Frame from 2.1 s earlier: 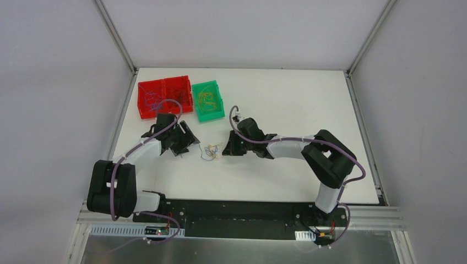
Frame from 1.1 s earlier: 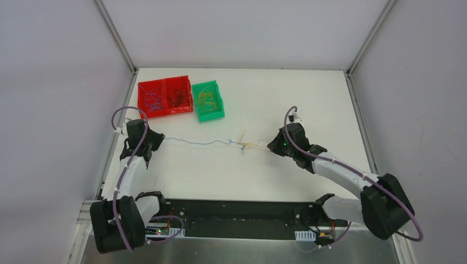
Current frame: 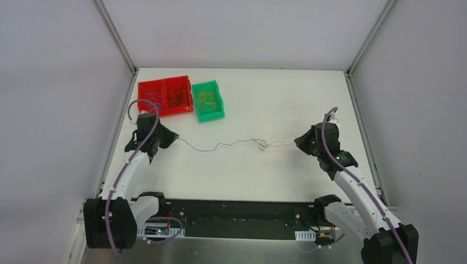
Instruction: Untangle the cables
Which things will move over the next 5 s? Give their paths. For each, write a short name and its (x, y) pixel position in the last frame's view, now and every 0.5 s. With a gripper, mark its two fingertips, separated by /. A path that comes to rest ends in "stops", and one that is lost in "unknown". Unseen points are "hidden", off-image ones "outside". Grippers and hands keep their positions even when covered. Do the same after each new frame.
blue cable: (221, 145) (225, 139) (225, 137) (226, 136) (226, 135) (227, 135) (225, 133) (209, 134) (188, 142) (185, 144) (181, 146)
yellow cable: (270, 143) (264, 141) (264, 134) (263, 119) (263, 115) (263, 116) (268, 118) (286, 119) (291, 122) (239, 115) (208, 97)
robot's left gripper: (176, 135)/(176, 134) (190, 135)/(207, 130) (190, 125)/(211, 126) (228, 121)/(241, 133) (241, 116)/(251, 129) (252, 121)/(258, 131) (249, 135)/(249, 135) (202, 134)/(202, 134) (190, 139)/(191, 139) (182, 142)/(183, 142) (177, 143)/(178, 143)
robot's right gripper: (296, 140)/(296, 140) (284, 139)/(284, 139) (283, 131)/(283, 131) (282, 114)/(282, 114) (280, 108)/(280, 108) (279, 108)/(279, 108) (291, 107)/(291, 107) (322, 119)/(322, 119) (299, 120)/(299, 120) (252, 99)/(252, 99) (220, 76)/(220, 76)

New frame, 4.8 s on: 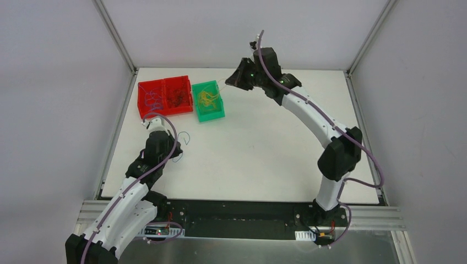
blue cable: (181, 145) (180, 147) (178, 146) (174, 143) (171, 141) (171, 141) (168, 140) (160, 123) (150, 103) stops
robot's left gripper: (178, 143)/(178, 143) (176, 144)/(177, 144) (173, 143)/(173, 143) (164, 140)/(165, 139) (154, 148)/(170, 134) (158, 151)/(173, 140) (164, 142)/(165, 141) (151, 115)/(151, 115) (141, 96)/(141, 96) (150, 96)/(150, 96) (149, 103)/(156, 100)
robot's right gripper: (227, 82)/(227, 82) (218, 86)/(218, 86) (210, 103)/(222, 104) (253, 96)/(270, 100) (258, 125)/(274, 128) (256, 124)/(271, 127) (259, 121)/(275, 125) (262, 123)/(277, 127) stops

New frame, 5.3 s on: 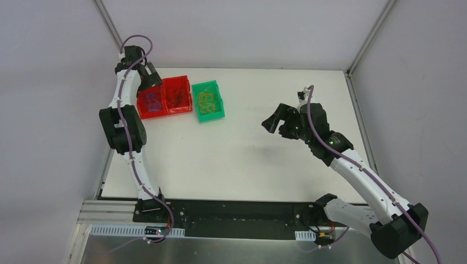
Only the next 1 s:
robot's left gripper: (141, 95)/(158, 86) (166, 116)/(186, 108) (162, 135)/(181, 126)
robot's right gripper: (263, 123)/(279, 127) (273, 119)/(289, 127) (299, 121)/(317, 131)

